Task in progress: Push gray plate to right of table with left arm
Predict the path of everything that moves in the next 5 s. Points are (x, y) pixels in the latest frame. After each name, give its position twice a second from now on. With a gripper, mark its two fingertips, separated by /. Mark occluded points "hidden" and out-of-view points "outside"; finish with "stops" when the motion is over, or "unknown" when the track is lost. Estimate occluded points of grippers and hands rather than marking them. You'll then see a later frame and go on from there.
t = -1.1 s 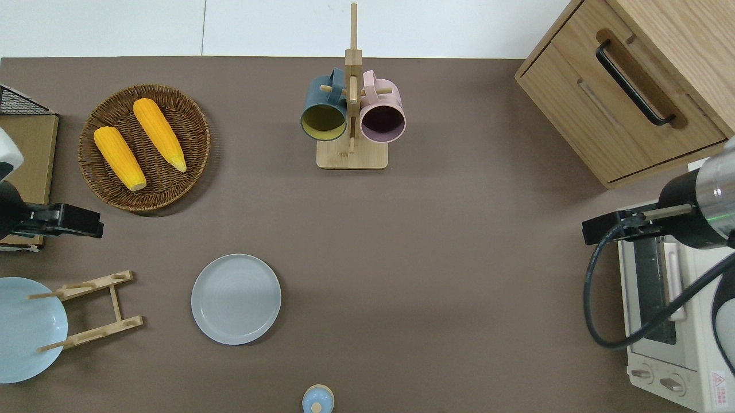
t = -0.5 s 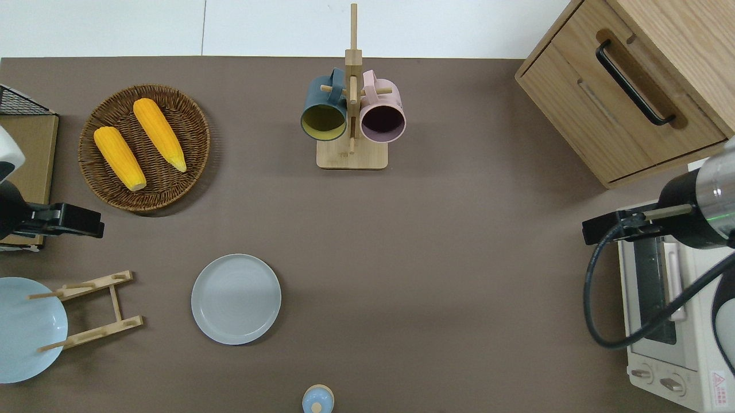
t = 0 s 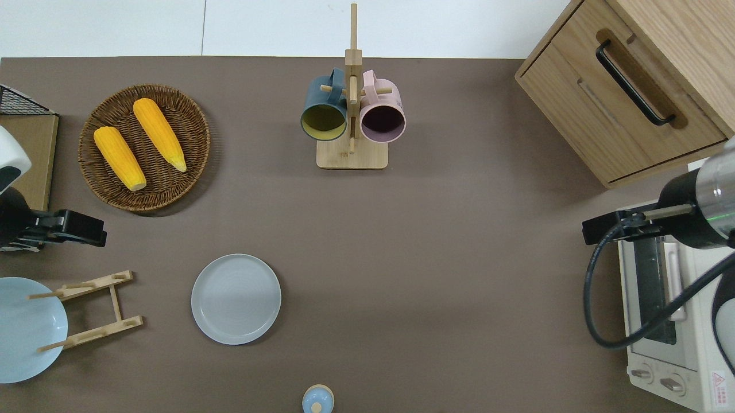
gray plate: (237, 299) (237, 299) (237, 299) (237, 299) (237, 299) (237, 299) (237, 299) (241, 298) (250, 295) (268, 290) (325, 283)
robot's left gripper: (109, 247)/(48, 248) (143, 254)/(90, 258) (168, 279)/(119, 282) (194, 290)/(150, 293) (207, 297)/(165, 298) (211, 298)/(170, 299) (211, 298)/(176, 299) (198, 297)/(195, 298) (201, 296)/(199, 296) (241, 289)/(240, 289) (303, 284)/(302, 284)

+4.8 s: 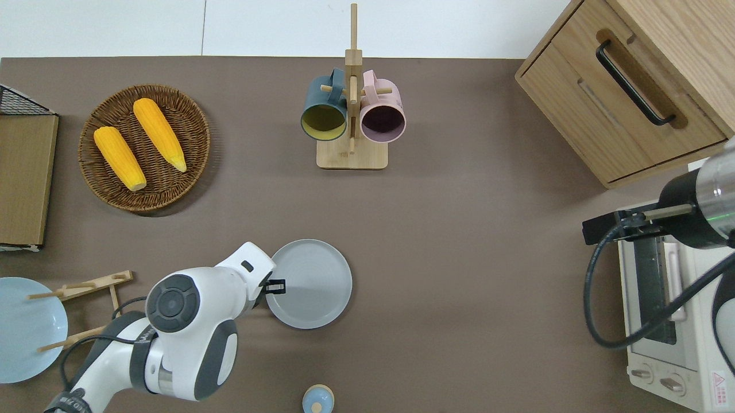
gray plate: (308, 283) (352, 281) (417, 279) (445, 279) stops
robot's left gripper: (277, 285)/(276, 285) (341, 287)/(339, 287) (391, 284)/(389, 284) (405, 282)/(402, 282) (417, 280)/(392, 282) (401, 269)/(362, 272) (315, 260)/(269, 263) (214, 265)/(162, 265) (149, 262)/(95, 261) (130, 256)/(74, 256) (104, 246)/(44, 247)

